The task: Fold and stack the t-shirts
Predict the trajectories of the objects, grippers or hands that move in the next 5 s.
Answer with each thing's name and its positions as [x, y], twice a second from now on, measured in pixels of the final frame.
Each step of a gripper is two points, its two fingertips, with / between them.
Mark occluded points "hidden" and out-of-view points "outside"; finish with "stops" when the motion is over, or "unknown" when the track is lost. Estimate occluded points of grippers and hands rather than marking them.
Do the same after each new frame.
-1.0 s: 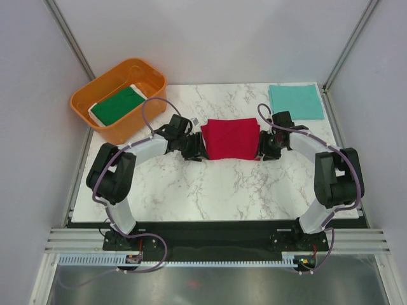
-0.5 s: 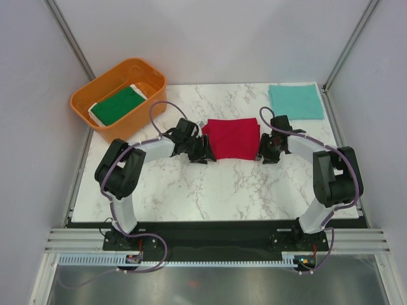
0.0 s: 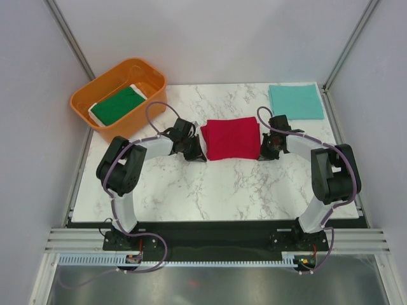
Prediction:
robot's left gripper: [206, 160]/[206, 160] [205, 159]/[212, 158] [208, 160]/[215, 159] [209, 158]/[209, 158] [206, 161]/[206, 161] [207, 144]/[212, 143] [216, 129]/[221, 128] [216, 129]/[220, 128] [211, 128]/[216, 127] [212, 124]/[218, 122] [218, 142]/[225, 141]
robot's right gripper: [259, 159]/[259, 159] [259, 159]/[259, 159] [259, 159]/[259, 159] [261, 160]/[261, 160] [261, 164]/[261, 164] [259, 151]/[268, 153] [256, 128]/[266, 130] [254, 126]/[262, 128] [259, 126]/[259, 126] [259, 119]/[268, 121] [256, 127]/[266, 129]

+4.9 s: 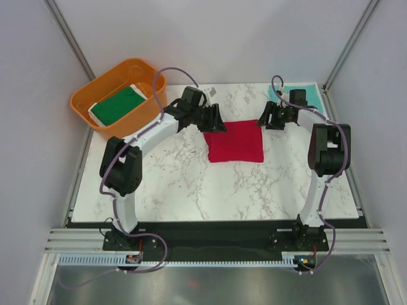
folded red t-shirt: [235, 141] [234, 141] [234, 140] [233, 140] [235, 140] [246, 134] [260, 126] [273, 116] [283, 106] [291, 101] [293, 100]
robot's left gripper: [219, 131]/[225, 130] [211, 153]/[218, 152] [209, 151]/[216, 150] [206, 150]/[213, 149] [203, 132]/[210, 131] [200, 141]/[208, 139] [198, 143]/[206, 142] [200, 144]/[207, 144] [202, 147]/[210, 147] [205, 151]/[213, 151] [207, 154]/[215, 154]
robot's right gripper: [257, 125]/[266, 127] [253, 128]/[262, 130] [256, 129]/[259, 129] [256, 129]/[256, 129] [260, 127]/[260, 127] [270, 125]/[270, 125] [281, 106]/[281, 106] [291, 95]/[291, 95] [300, 83]/[300, 83] [312, 83]/[312, 83] [317, 86]/[317, 86]

